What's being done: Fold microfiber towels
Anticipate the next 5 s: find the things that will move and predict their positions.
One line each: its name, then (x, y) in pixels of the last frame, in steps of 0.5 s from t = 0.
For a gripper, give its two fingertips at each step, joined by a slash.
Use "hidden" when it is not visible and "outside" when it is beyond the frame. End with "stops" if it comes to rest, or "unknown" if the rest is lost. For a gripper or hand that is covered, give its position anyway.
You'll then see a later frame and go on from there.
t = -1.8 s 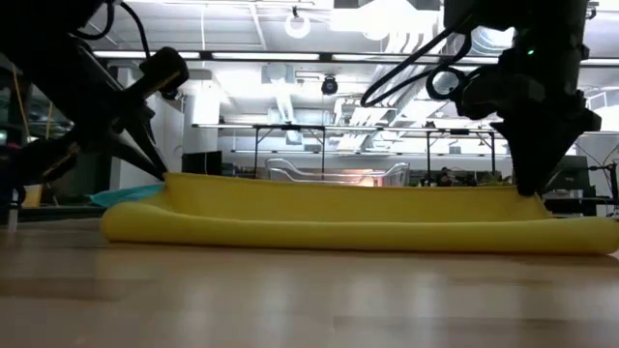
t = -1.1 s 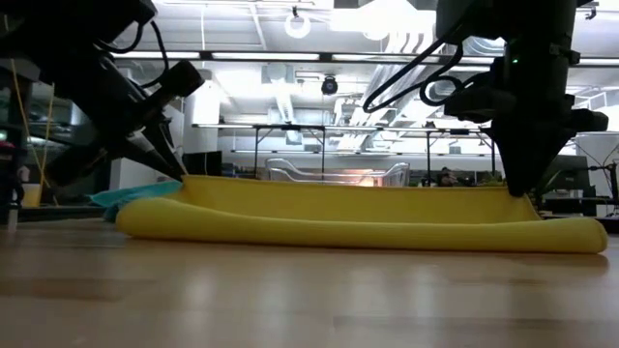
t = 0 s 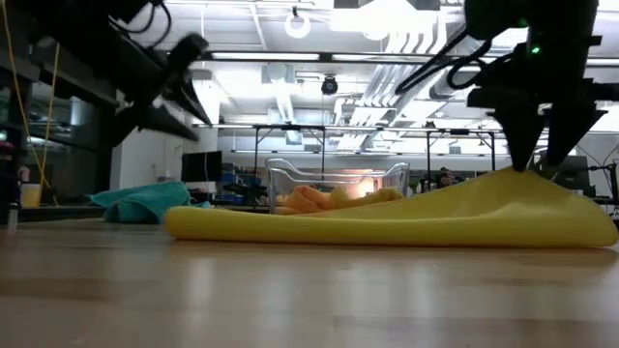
yellow microfiber towel: (411, 218) (418, 226) (418, 226) (418, 226) (420, 227) (432, 221) (455, 207) (445, 200) (384, 203) (370, 205) (369, 204)
robot's left gripper: (199, 139)/(211, 128) (197, 111)/(206, 99) (204, 21)/(204, 2) (196, 16)/outside (199, 19)/(198, 1) (198, 21)/(198, 3) (198, 21)/(198, 4) (197, 30)/(198, 13) (204, 72)/(207, 59) (210, 144)/(214, 138) (236, 226)/(236, 226)
robot's right gripper: (522, 170)/(553, 165) (531, 168)/(563, 164) (535, 170)/(559, 172) (546, 201)/(579, 211) (535, 242)/(566, 245) (559, 235)/(560, 235) (549, 165)/(549, 165) (459, 156)/(459, 156) (380, 156)/(380, 156) (357, 155)/(357, 155) (357, 155)/(357, 155)

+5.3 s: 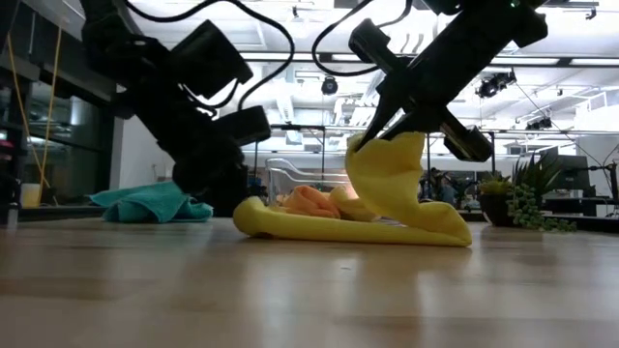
yellow microfiber towel: (369, 204) (355, 200) (343, 203) (333, 208) (323, 210) (321, 214) (321, 214) (321, 215) (318, 216) stops
robot's left gripper: (265, 234)/(265, 234) (266, 234)/(266, 234) (267, 232)/(267, 232) (267, 232)/(267, 232) (267, 232)/(267, 232) (224, 215)/(224, 215) (231, 50)/(231, 50) (230, 26)/(230, 26) (228, 23)/(228, 23) (225, 17)/(225, 17) outside
robot's right gripper: (358, 155)/(358, 155) (339, 141)/(339, 141) (326, 154)/(326, 154) (319, 157)/(322, 159) (286, 100)/(303, 137) (308, 70)/(327, 109) (318, 102)/(324, 114) (299, 210)/(299, 210) (248, 190)/(248, 190) (306, 168)/(306, 168) (412, 116)/(413, 118)

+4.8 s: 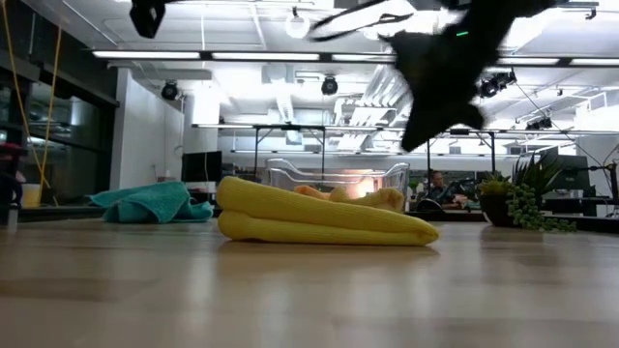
yellow microfiber towel: (315, 217) (315, 217) (315, 217) (315, 217) (315, 217) (315, 217) (311, 217) (323, 210) (352, 172) (354, 130) (329, 130)
robot's right gripper: (403, 151)/(403, 151) (384, 58)/(392, 79) (373, 10)/(380, 43) (378, 32)/(388, 65) (421, 148)/(451, 171) (389, 214)/(424, 237) (364, 226)/(401, 249) (390, 236)/(393, 237) (379, 127)/(379, 127) (361, 44)/(361, 44) (338, 68)/(338, 68)

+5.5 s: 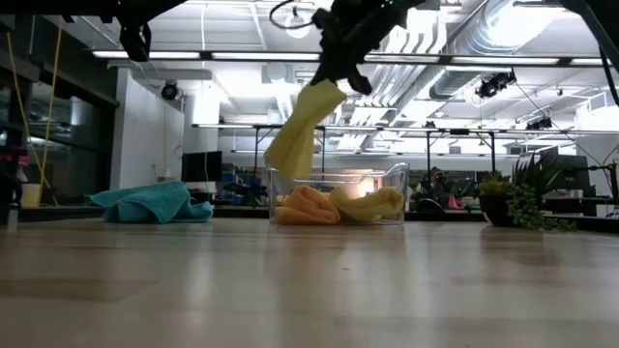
yellow microfiber towel: (303, 130) (302, 139) (308, 150) (322, 166) (334, 179) (337, 181) (339, 184) (341, 184) (347, 187) stops
robot's right gripper: (312, 86)/(312, 86) (302, 95)/(302, 95) (326, 130)/(326, 130) (356, 147)/(356, 147) (365, 170)/(365, 170) (364, 170)/(364, 170) (366, 170)/(381, 167) (331, 159)/(339, 160) (346, 208)/(346, 208) (320, 140)/(321, 141) (348, 72)/(348, 72)

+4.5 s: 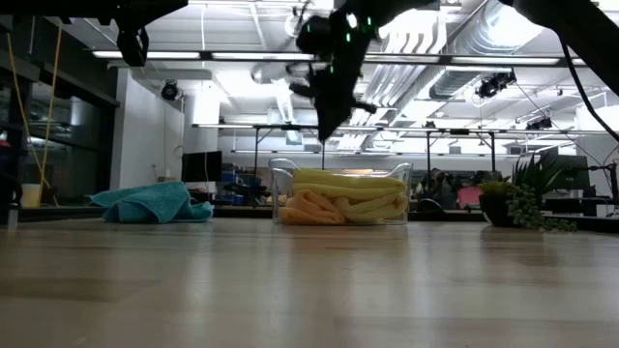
teal microfiber towel: (152, 204) (152, 204) (152, 204) (152, 204) (152, 204) (152, 204) (155, 205) (169, 201) (195, 190) (228, 189) (270, 201)
robot's left gripper: outside outside (204, 4)/(204, 3) outside (192, 112)/(198, 107) (148, 194)/(154, 197) (150, 198)/(151, 211) (163, 191)/(163, 191) (187, 145)/(187, 145) (296, 80)/(296, 80) (266, 142)/(266, 142)
robot's right gripper: (320, 140)/(321, 141) (348, 72)/(348, 72) outside outside outside outside outside outside outside outside (401, 23)/(402, 25)

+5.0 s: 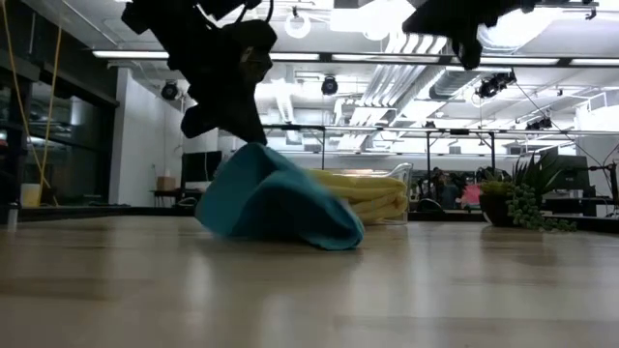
teal microfiber towel: (273, 202) (271, 201) (273, 199) (275, 197) (278, 195) (280, 196) (287, 197) (295, 199) stops
robot's left gripper: (263, 145)/(263, 145) (264, 144)/(264, 144) (264, 141)/(264, 141) (273, 134)/(273, 134) (275, 132)/(275, 132) stops
robot's right gripper: (400, 28)/(401, 30) (401, 111)/(394, 130) (368, 200)/(366, 196) (373, 220)/(386, 213) (365, 237)/(391, 235) (360, 239)/(381, 239) (392, 216)/(395, 215) (435, 208)/(433, 207) (426, 217)/(421, 214) (396, 217)/(394, 214) (398, 223)/(396, 219)

